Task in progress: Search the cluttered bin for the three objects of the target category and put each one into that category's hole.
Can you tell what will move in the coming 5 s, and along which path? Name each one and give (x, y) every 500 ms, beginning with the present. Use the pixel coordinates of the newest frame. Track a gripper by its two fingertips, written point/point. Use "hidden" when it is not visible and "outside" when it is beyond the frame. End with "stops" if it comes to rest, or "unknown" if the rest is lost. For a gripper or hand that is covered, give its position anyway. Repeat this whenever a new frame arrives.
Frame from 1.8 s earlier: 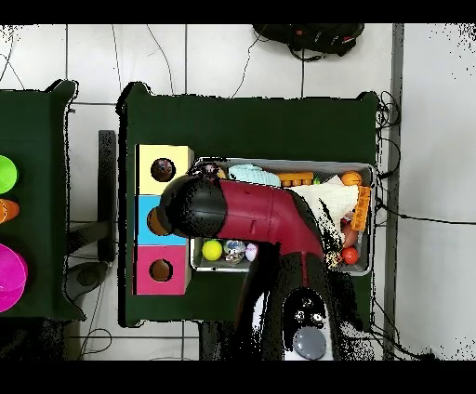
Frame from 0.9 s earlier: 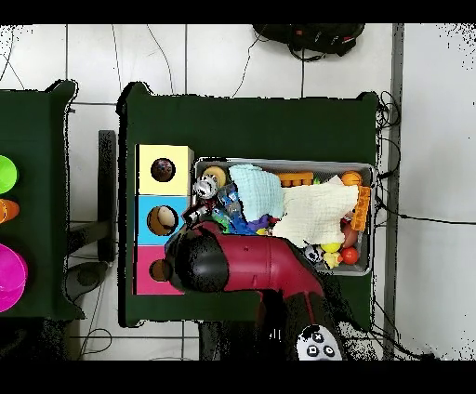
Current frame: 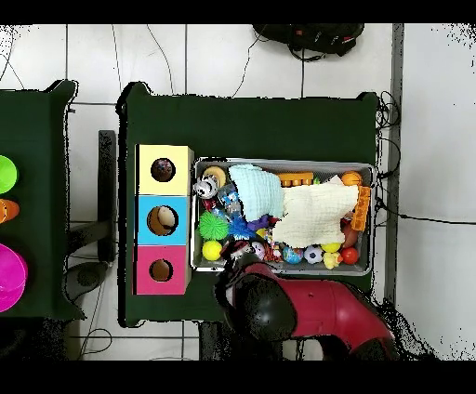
gripper: (239, 242)/(248, 255) (233, 246)/(245, 255) (215, 249)/(228, 255) (244, 248)/(255, 256) (260, 247)/(270, 256) (259, 224)/(269, 234) (261, 199)/(270, 209) (265, 194)/(274, 204) (253, 205)/(264, 214) (226, 220)/(238, 225) (232, 234)/(244, 240)

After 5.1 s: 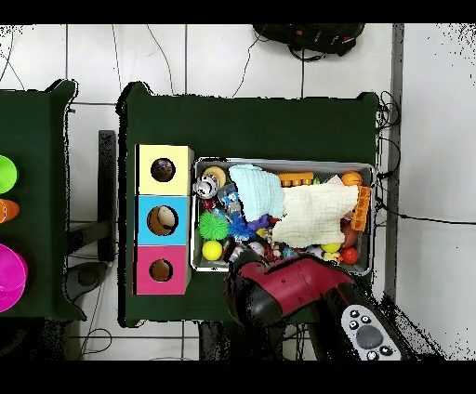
gripper: (237, 239)/(250, 245) (266, 251)/(278, 259) (280, 244)/(292, 253) (276, 231)/(286, 240) (269, 230)/(280, 239) (260, 229)/(272, 237) (254, 226)/(265, 233) (254, 227)/(266, 235) (255, 227)/(267, 235) (264, 227)/(275, 235) (276, 233)/(287, 242)

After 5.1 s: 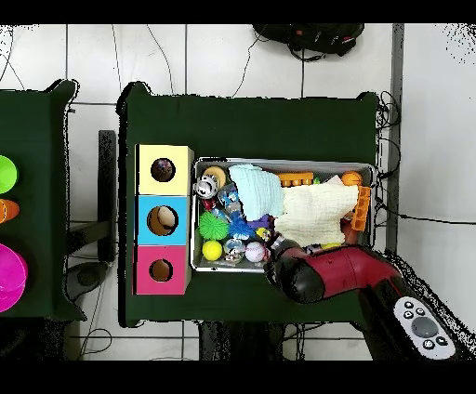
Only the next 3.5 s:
gripper: (277, 235)/(288, 243) (259, 235)/(271, 242) (255, 234)/(267, 241) (257, 236)/(269, 243) (266, 236)/(277, 243) (268, 236)/(279, 244) (270, 239)/(270, 239) (270, 239)/(270, 239)

